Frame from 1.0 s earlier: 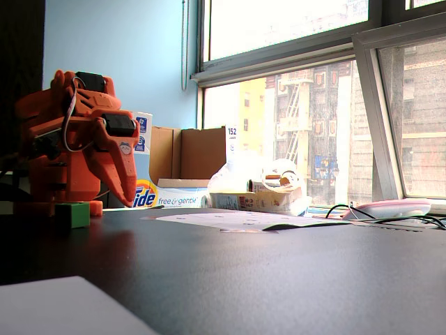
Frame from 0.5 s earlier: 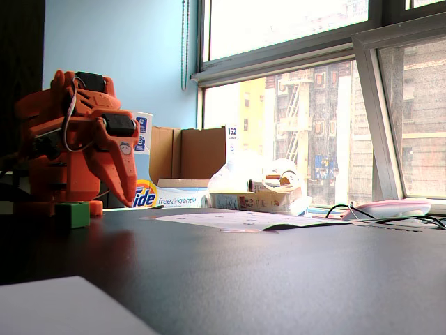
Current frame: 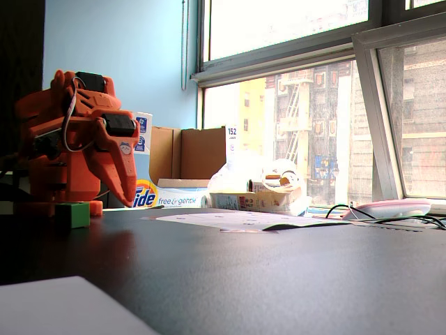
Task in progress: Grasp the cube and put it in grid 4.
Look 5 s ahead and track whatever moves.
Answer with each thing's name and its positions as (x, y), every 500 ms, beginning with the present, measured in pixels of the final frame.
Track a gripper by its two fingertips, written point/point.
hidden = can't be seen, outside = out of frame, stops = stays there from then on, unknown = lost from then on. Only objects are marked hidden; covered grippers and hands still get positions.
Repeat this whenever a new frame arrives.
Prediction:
green cube: (72, 215) (72, 215) (72, 215) (72, 215) (72, 215) (72, 215) (72, 215) (72, 215) (83, 199) (95, 180) (172, 167)
orange robot gripper: (130, 207)/(132, 202) (130, 207)/(132, 202) (130, 207)/(132, 202) (123, 212)/(134, 201) (108, 179)/(118, 167) (85, 179)/(86, 171) (74, 189)/(63, 183) (72, 209)/(52, 210) (80, 197)/(61, 199) (90, 177)/(75, 177) (163, 165)/(163, 163)

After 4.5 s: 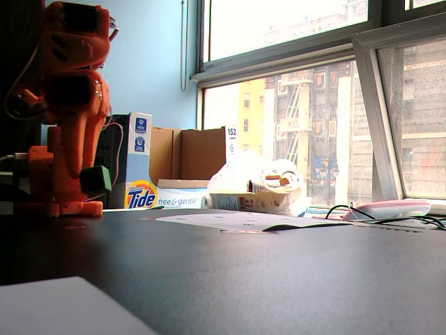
green cube: (95, 180) (172, 167) (248, 154) (277, 174) (275, 201) (277, 208) stops
orange robot gripper: (90, 177)/(75, 177) (163, 165)/(163, 163) (236, 153)/(252, 149) (264, 173)/(287, 171) (264, 198)/(290, 199) (266, 202)/(301, 202) (267, 144)/(305, 134) outside (141, 109)/(143, 103) (126, 166)/(127, 161) (115, 216)/(116, 211)

